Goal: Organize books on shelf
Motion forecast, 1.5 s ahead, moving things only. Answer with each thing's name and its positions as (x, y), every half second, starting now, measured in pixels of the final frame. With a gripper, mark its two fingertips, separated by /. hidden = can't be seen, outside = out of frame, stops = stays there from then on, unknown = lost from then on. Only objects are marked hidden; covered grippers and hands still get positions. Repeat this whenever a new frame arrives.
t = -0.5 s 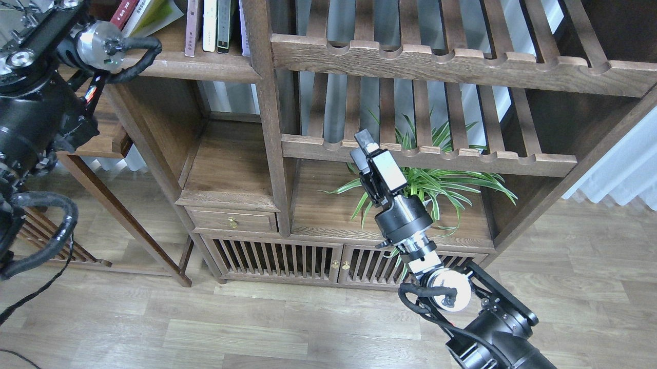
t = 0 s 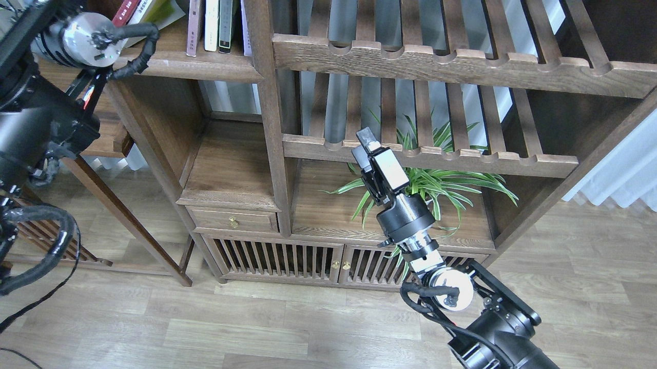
robot's left gripper: outside outside outside (283, 69)/(325, 109)
robot's right gripper: (380, 123)/(338, 145) (375, 115)/(332, 139) (366, 117)/(324, 141) (349, 129)/(307, 156)

